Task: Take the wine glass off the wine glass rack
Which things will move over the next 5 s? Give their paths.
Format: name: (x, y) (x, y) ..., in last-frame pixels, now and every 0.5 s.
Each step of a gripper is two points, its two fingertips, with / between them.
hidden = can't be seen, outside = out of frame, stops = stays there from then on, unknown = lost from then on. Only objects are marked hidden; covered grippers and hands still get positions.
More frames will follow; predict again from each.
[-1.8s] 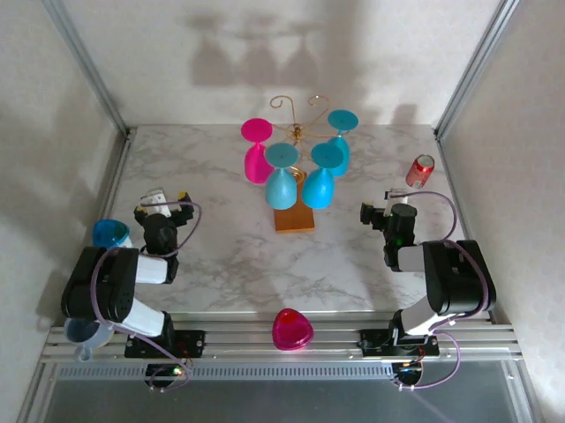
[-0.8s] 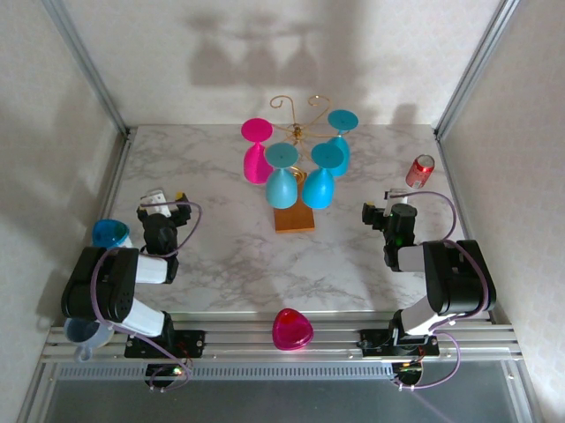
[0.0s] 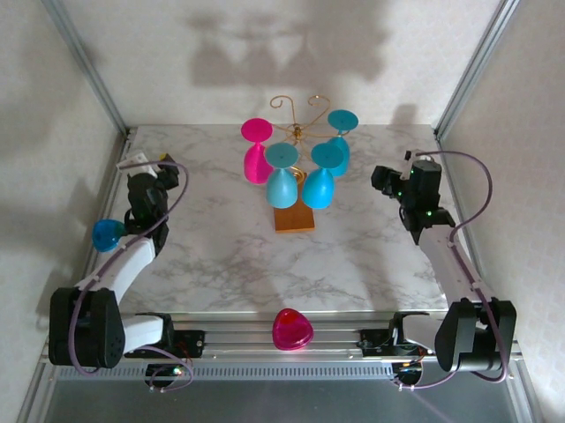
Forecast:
blue plastic wine glass: (339, 143) (339, 143) (339, 143) (339, 143) (339, 143) (339, 143) (339, 142) (340, 139) (340, 133) stops
robot's left gripper: (144, 164)/(162, 156) (157, 148)/(176, 140) (171, 148)/(191, 142) (174, 148)/(195, 142) (178, 147)/(199, 142) (179, 147)/(199, 143) (178, 147)/(199, 143) (177, 147)/(198, 142) (175, 147)/(195, 142) stops
robot's right gripper: (380, 171)/(401, 177) (391, 151)/(407, 162) (380, 135)/(390, 147) (361, 127)/(367, 138) (356, 118)/(360, 128) (352, 117)/(355, 124) (351, 119)/(353, 123) (351, 119)/(352, 122) (351, 119)/(351, 119) (351, 116)/(351, 116) (351, 121)/(351, 121)

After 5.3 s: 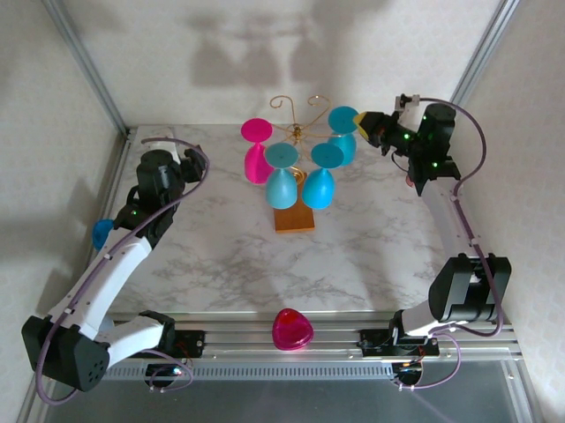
blue plastic wine glass: (343, 135) (343, 139) (336, 138) (329, 137) (328, 128) (333, 121) (347, 120) (363, 135) (370, 168) (363, 198) (347, 226)
robot's left gripper: (173, 151)/(194, 147) (173, 151)/(194, 147) (173, 152)/(194, 148) (173, 152)/(194, 148) (177, 152)/(197, 148) (192, 155)/(212, 153) (202, 159)/(222, 161) (205, 170)/(225, 173) (201, 178)/(220, 181) (188, 189)/(206, 190) (187, 214)/(203, 213)
robot's right gripper: (354, 120)/(354, 120) (355, 125)/(355, 125) (350, 128)/(350, 128) (341, 123)/(341, 123) (339, 112)/(339, 112) (342, 104)/(342, 104) (359, 100)/(359, 100) (378, 115)/(378, 115) (381, 145)/(381, 145) (380, 196)/(380, 196) (366, 227)/(366, 227)

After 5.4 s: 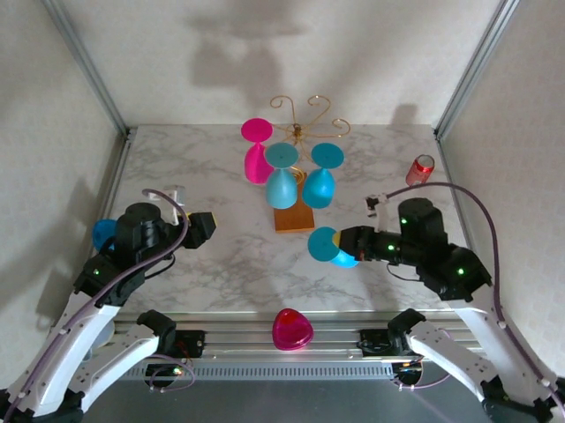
blue plastic wine glass: (335, 248) (292, 249) (266, 248) (256, 247) (250, 243) (251, 244) (252, 240) (253, 239) (256, 238) stops
robot's left gripper: (196, 215)/(212, 214) (200, 221)/(217, 220) (201, 232)/(217, 230) (207, 242)/(222, 238) (211, 250)/(225, 245) (213, 261)/(226, 254) (220, 263)/(230, 254) (225, 265)/(233, 256) (227, 266)/(234, 257) stops
robot's right gripper: (334, 238)/(334, 238) (291, 244)/(291, 244) (260, 250)/(260, 250) (244, 254)/(244, 254) (238, 257)/(238, 257) (235, 261)/(235, 261) (235, 266)/(235, 266) (236, 266)/(236, 266) stops

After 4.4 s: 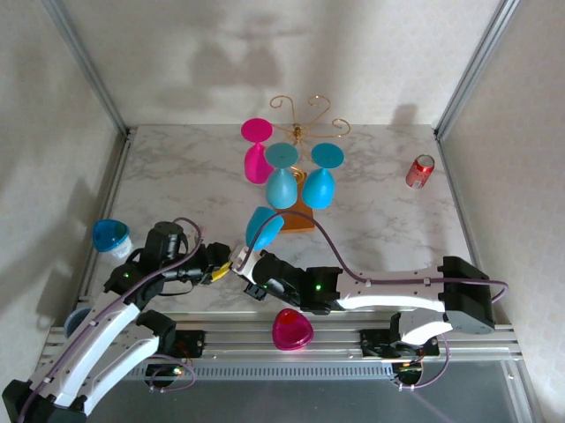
blue plastic wine glass: (258, 237) (259, 236) (259, 235) (258, 234) (257, 233) (257, 233) (258, 233) (256, 230) (249, 229) stops
robot's left gripper: (229, 265)/(235, 256) (230, 265)/(236, 255) (231, 264)/(236, 256) (231, 264)/(236, 255) (233, 263)/(236, 257) (233, 263)/(234, 260) (234, 261)/(234, 261) (233, 255)/(233, 255) (229, 250)/(229, 250) stops
robot's right gripper: (240, 267)/(240, 267) (240, 266)/(240, 266) (240, 267)/(240, 267) (236, 266)/(236, 266) (236, 268)/(236, 268) (235, 271)/(235, 271) (227, 279)/(231, 271) (226, 273)/(232, 264) (248, 256)/(256, 245) (252, 240)/(267, 226) (232, 240)/(251, 224)

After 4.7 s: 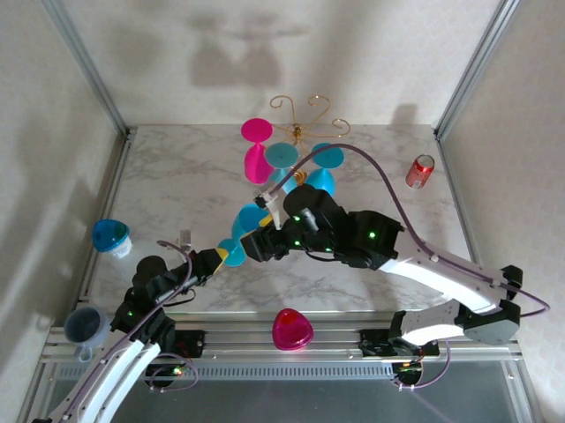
blue plastic wine glass: (245, 232) (245, 232) (245, 232) (252, 235) (267, 242) (283, 250) (288, 253) stops
robot's left gripper: (225, 252)/(225, 252) (225, 252)/(225, 252) (226, 252)/(226, 252) (225, 252)/(226, 250) (215, 245)/(219, 240) (208, 235)/(215, 230) stops
robot's right gripper: (243, 240)/(260, 225) (231, 238)/(246, 225) (236, 237)/(238, 235) (240, 236)/(240, 236) (255, 240)/(255, 240) (276, 250)/(276, 250) (283, 253)/(283, 253) (278, 255)/(278, 255) (275, 254)/(275, 254) (272, 255)/(278, 251) (270, 252)/(279, 247)

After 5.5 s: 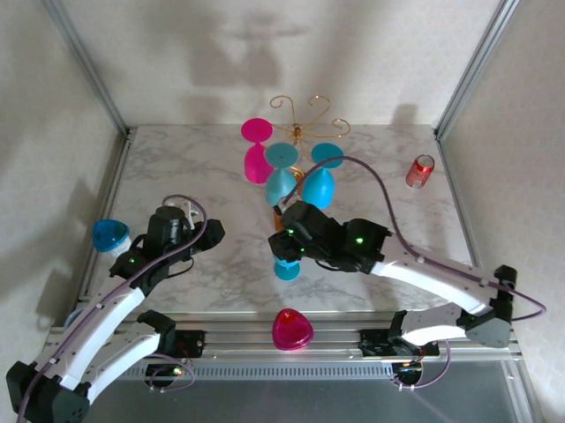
blue plastic wine glass: (321, 176) (321, 176) (321, 176) (321, 176) (321, 176) (321, 176) (321, 175) (323, 172) (324, 169) (321, 162) (316, 162)
robot's left gripper: (213, 229)/(221, 226) (226, 220)/(235, 218) (237, 214)/(246, 214) (240, 211)/(250, 211) (242, 207)/(252, 207) (241, 206)/(251, 206) (241, 206)/(250, 205) (240, 206)/(250, 205) (237, 204)/(247, 203) stops
robot's right gripper: (274, 240)/(286, 235) (328, 222)/(342, 221) (343, 192)/(356, 198) (345, 165)/(353, 174) (342, 154)/(347, 161) (338, 153)/(340, 158) (336, 154)/(338, 157) (337, 155)/(337, 155) (336, 155)/(336, 155) (334, 147)/(334, 147) (328, 147)/(328, 147)

